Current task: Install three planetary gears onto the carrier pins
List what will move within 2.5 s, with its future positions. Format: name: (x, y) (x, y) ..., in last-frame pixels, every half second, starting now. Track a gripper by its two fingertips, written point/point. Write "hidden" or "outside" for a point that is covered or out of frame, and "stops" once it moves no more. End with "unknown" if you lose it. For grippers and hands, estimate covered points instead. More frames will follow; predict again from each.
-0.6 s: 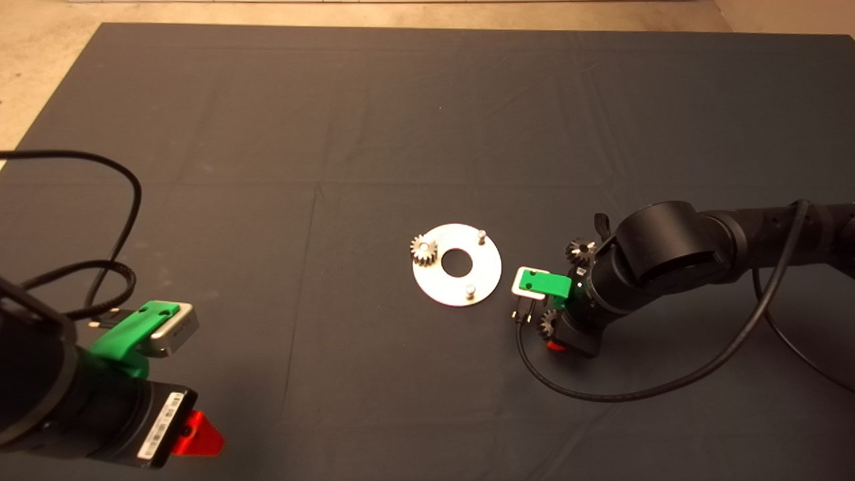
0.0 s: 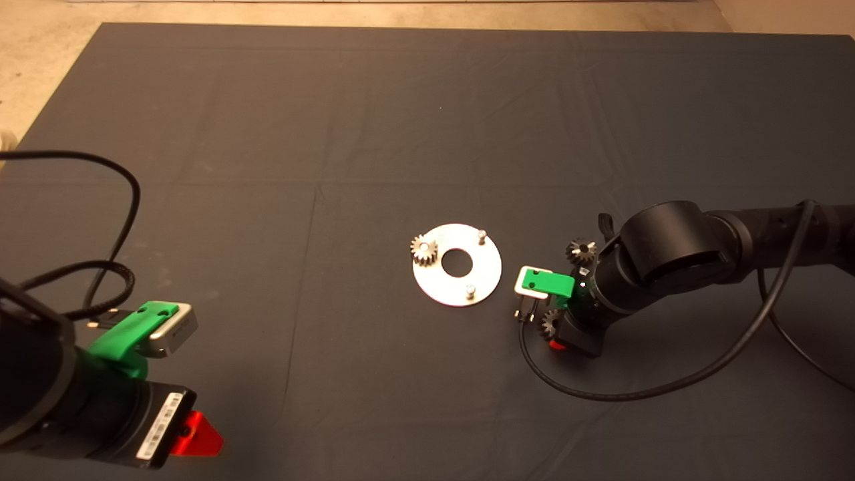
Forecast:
small metal gear: (554, 323) (560, 325) (556, 307) (524, 297) (492, 286) (468, 281)
robot's right gripper: (556, 342)/(562, 319) (561, 346)/(567, 324) (555, 328)/(562, 307) (527, 314)/(535, 293) (483, 298)/(493, 278) (466, 294)/(476, 275)

